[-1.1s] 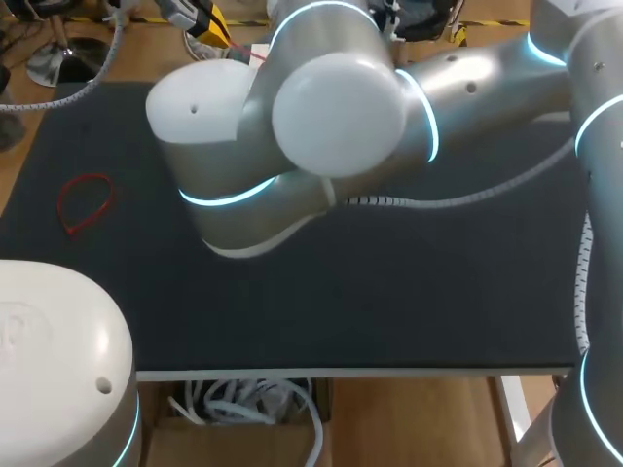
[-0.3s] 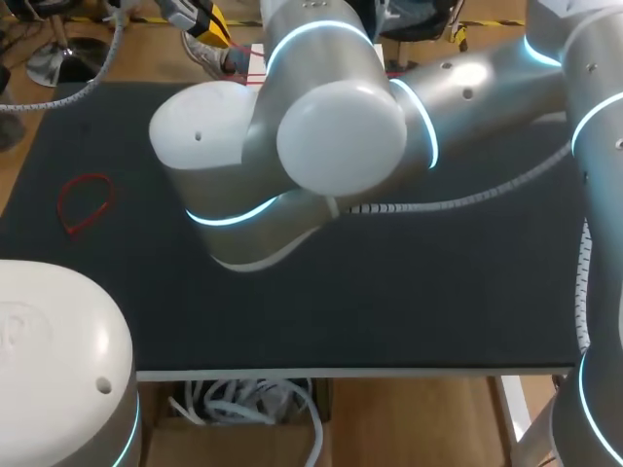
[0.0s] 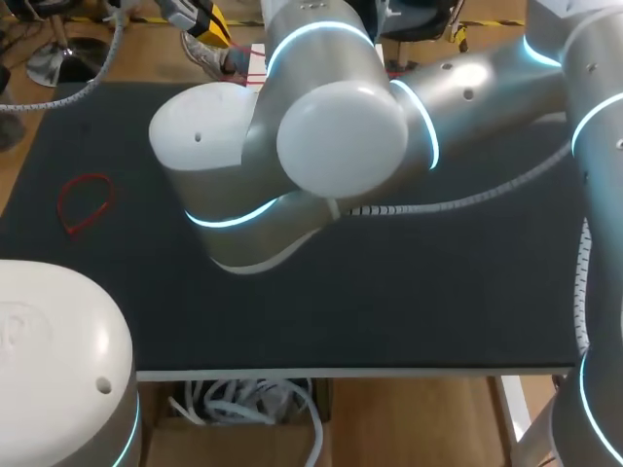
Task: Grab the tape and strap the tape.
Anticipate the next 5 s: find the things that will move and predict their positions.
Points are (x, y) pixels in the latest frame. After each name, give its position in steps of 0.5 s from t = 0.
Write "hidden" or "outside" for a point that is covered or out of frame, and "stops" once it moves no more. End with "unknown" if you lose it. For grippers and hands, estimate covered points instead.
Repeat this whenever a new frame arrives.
red zip tie: (290, 56) (290, 55) (290, 54) (290, 54) (290, 54) hidden hidden (293, 39) (290, 35) (287, 33) (286, 32)
robot's right gripper: outside outside outside outside outside outside outside outside outside outside (272, 1)

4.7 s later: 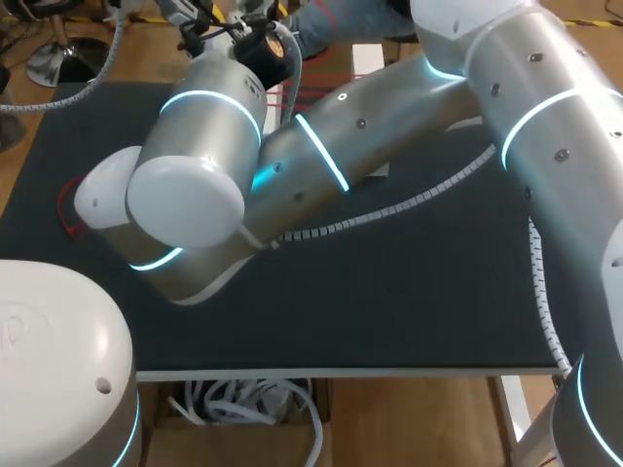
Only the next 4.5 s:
robot's right gripper: outside (271, 2) (268, 4) (264, 8) (259, 12) (254, 18) (251, 20) (249, 16) (244, 19) (254, 14)

